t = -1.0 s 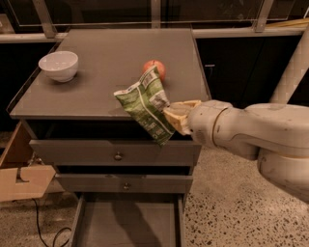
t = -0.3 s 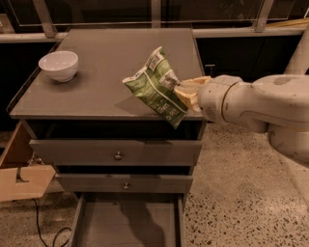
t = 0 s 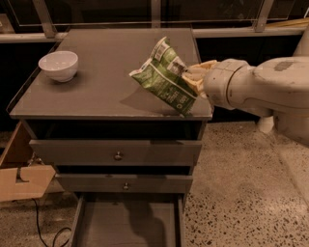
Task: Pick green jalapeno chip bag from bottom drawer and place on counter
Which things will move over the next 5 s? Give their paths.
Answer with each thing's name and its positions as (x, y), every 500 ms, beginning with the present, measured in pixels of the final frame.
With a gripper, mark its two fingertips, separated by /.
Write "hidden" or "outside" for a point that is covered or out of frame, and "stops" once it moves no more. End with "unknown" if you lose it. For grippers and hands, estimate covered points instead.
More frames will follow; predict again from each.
green jalapeno chip bag: (165, 77) (160, 82) (142, 79) (127, 71) (114, 68) (110, 58) (119, 34) (98, 41) (69, 49) (61, 59) (70, 60)
robot gripper with yellow fingers: (182, 76)/(183, 72) (175, 78)/(177, 74) (159, 74)/(161, 70) (145, 68)/(147, 63) (133, 66)/(134, 61) (128, 54)/(130, 49) (136, 28)/(137, 23) (117, 36)/(118, 31) (89, 44)/(90, 40) (81, 54)/(82, 49) (92, 56)/(93, 52)

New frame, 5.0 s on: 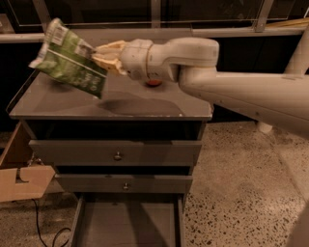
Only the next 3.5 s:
green jalapeno chip bag: (70, 60) (100, 58) (98, 61) (94, 66) (97, 75) (96, 77) (97, 81) (98, 84)
robot gripper with yellow fingers: (92, 56)/(93, 52) (119, 56)/(121, 51) (114, 57)/(116, 53) (109, 59)/(110, 55) (107, 63)/(109, 60) (105, 65)/(107, 61) (105, 67)/(106, 61) (104, 68)/(106, 60)

